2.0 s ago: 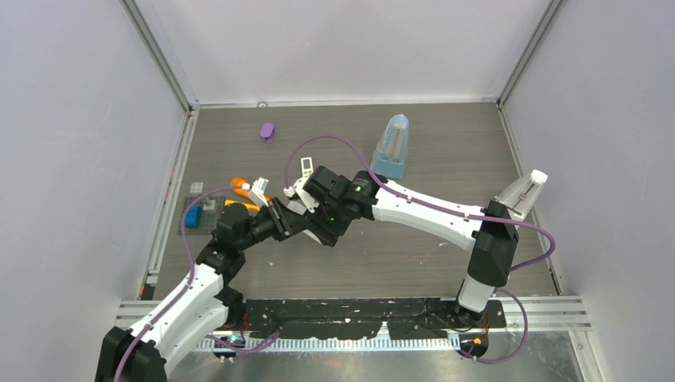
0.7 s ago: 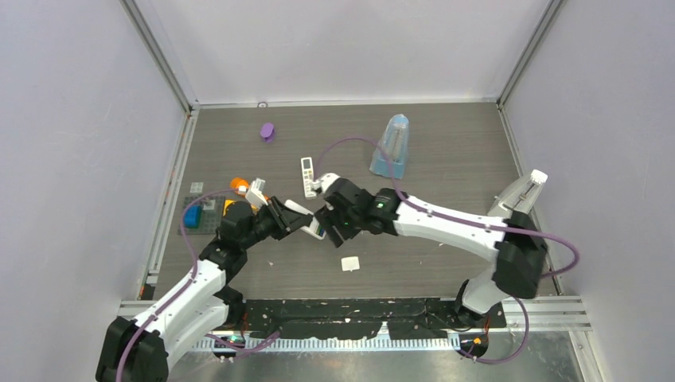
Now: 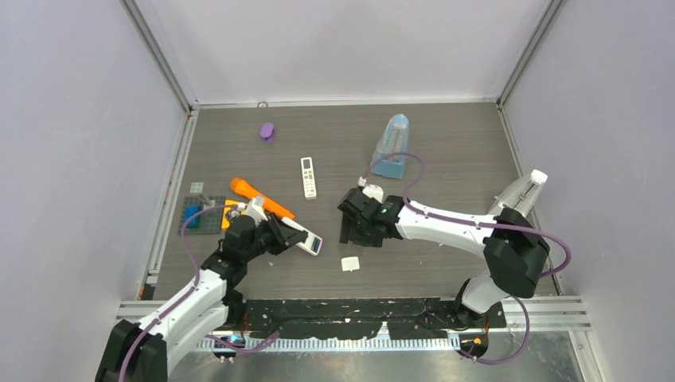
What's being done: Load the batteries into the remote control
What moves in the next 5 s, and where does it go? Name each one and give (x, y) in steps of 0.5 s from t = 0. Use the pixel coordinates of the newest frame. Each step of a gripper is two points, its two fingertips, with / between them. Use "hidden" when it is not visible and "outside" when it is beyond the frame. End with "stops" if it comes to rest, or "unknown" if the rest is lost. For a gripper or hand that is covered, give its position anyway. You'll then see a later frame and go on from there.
white and red remote control: (302, 236) (294, 230) (294, 231) (294, 230) (292, 230) (290, 230) (291, 228) (297, 220) (303, 212) stops
white battery cover: (350, 264) (350, 264) (349, 262) (349, 261) (350, 261) (353, 261) (351, 252) (340, 230) (330, 207) (323, 199) (322, 204)
robot's left gripper: (302, 235)/(305, 233) (295, 228)/(298, 226) (295, 229)/(298, 227) (294, 229)/(297, 227) (293, 229)/(295, 227) (289, 229)/(292, 227) (293, 228)/(296, 227) (304, 212)/(305, 210) (308, 206)/(307, 203) stops
robot's right gripper: (343, 241)/(363, 243) (350, 256)/(358, 263) (349, 258)/(355, 264) (346, 252)/(351, 258) (349, 252)/(354, 258) (350, 255)/(351, 256) (351, 243)/(351, 244) (327, 213)/(327, 213) (321, 197)/(321, 198) (317, 203)/(317, 203) (319, 206)/(319, 207)

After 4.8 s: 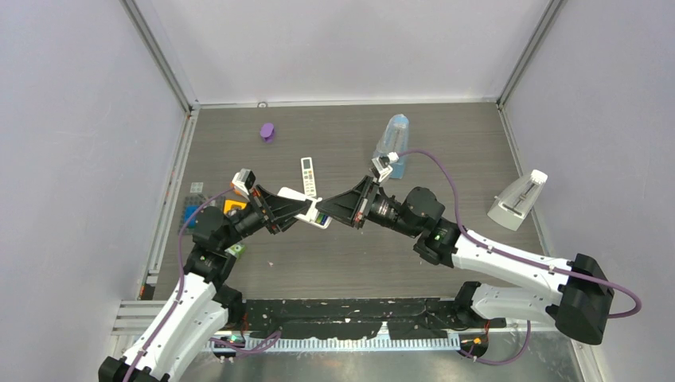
white battery cover: (321, 204) (325, 206) (325, 205) (325, 204) (324, 206) (322, 210) (322, 213) (323, 215) (323, 220) (325, 227) (325, 227)
robot's left gripper: (308, 205)/(307, 202) (308, 205)/(307, 202) (308, 205)/(307, 202) (308, 205)/(307, 201) (308, 204)/(307, 201) (307, 202)/(306, 199) (308, 205)/(307, 202) (308, 207)/(307, 204) (309, 210)/(308, 206) (310, 218)/(310, 214) (311, 221)/(311, 217)
robot's right gripper: (317, 206)/(317, 206) (321, 206)/(321, 206) (321, 206)/(321, 206) (318, 203)/(318, 204) (324, 207)/(324, 208) (327, 214)/(328, 216) (329, 212)/(331, 216) (326, 214)/(333, 220) (319, 217)/(329, 224) (324, 220)/(333, 224) (322, 219)/(335, 226)

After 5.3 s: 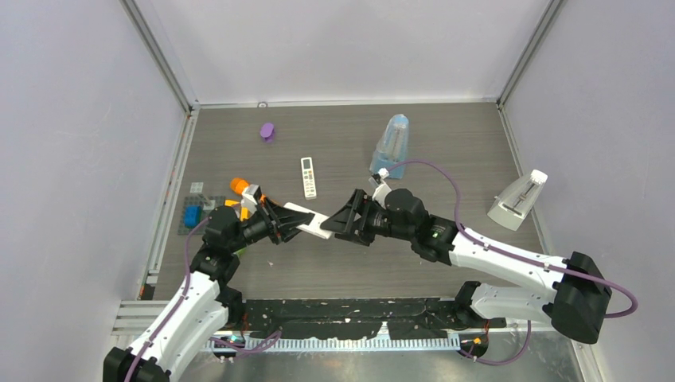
white and red remote control: (310, 221) (311, 221) (310, 220) (308, 217) (303, 210) (299, 207) stops
white battery cover: (326, 227) (328, 228) (330, 224) (332, 215) (332, 212) (329, 211) stops
robot's left gripper: (311, 219)/(310, 215) (311, 219)/(310, 215) (310, 218)/(310, 215) (310, 215)/(309, 212) (306, 208)/(306, 206) (303, 204)/(302, 201) stops
robot's right gripper: (322, 226)/(335, 234) (328, 228)/(332, 231) (329, 226)/(331, 229) (331, 214)/(331, 215) (331, 211)/(331, 212) (326, 208)/(326, 209) (328, 210)/(328, 211) (325, 211)/(325, 213) stops

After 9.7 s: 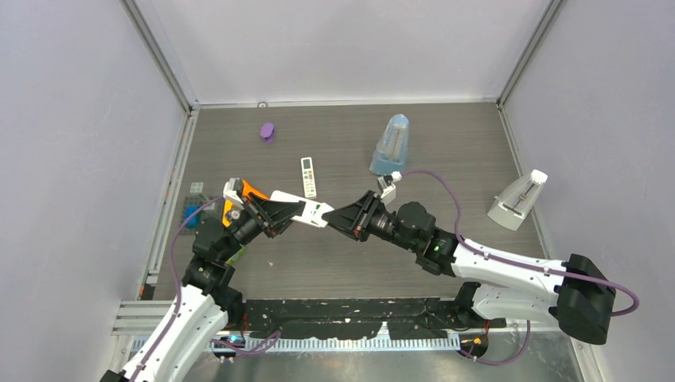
white and red remote control: (299, 209) (302, 210) (305, 212) (305, 212) (306, 211) (303, 206) (304, 207) (307, 213) (309, 228) stops
white battery cover: (323, 214) (322, 217) (321, 220) (321, 222) (322, 223) (318, 219) (319, 220) (322, 228) (320, 246) stops
robot's left gripper: (302, 206)/(301, 203) (305, 208)/(304, 205) (309, 211)/(308, 209) (310, 207)/(309, 206) (311, 209)/(311, 208) (309, 202)/(309, 201) (312, 205)/(312, 204) (314, 210)/(314, 209) (317, 226)/(317, 228) stops
robot's right gripper: (323, 217)/(325, 220) (319, 217)/(322, 222) (320, 222)/(323, 225) (320, 224)/(322, 225) (321, 227)/(323, 228) (315, 222)/(317, 223) (309, 214)/(312, 218) (317, 214)/(325, 223) (326, 229)/(339, 217) (331, 230)/(341, 211) (314, 254)/(322, 235)

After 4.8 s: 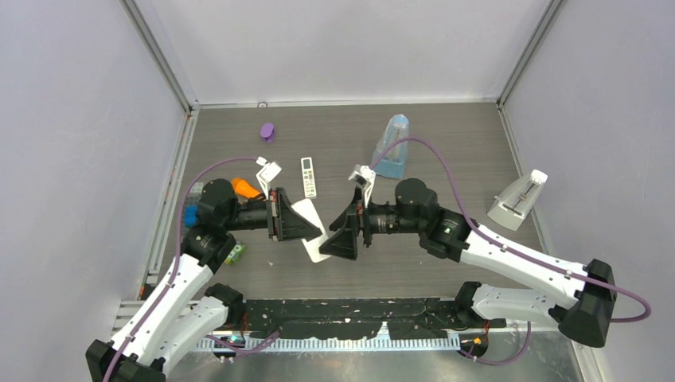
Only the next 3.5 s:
white and red remote control: (311, 230) (311, 229) (316, 222) (341, 193) (342, 180) (342, 179) hidden (342, 179)
robot's left gripper: (320, 229)/(320, 231) (320, 227)/(320, 229) (319, 225)/(319, 233) (287, 218)/(307, 218) (257, 234)/(283, 225) (241, 237)/(270, 228) (236, 238)/(265, 230) (224, 244)/(253, 239)
robot's right gripper: (320, 248)/(329, 227) (312, 250)/(317, 240) (312, 246)/(314, 243) (346, 217)/(351, 215) (346, 190)/(351, 188) (342, 190)/(357, 183) (350, 193)/(375, 186) (462, 192)/(494, 201)

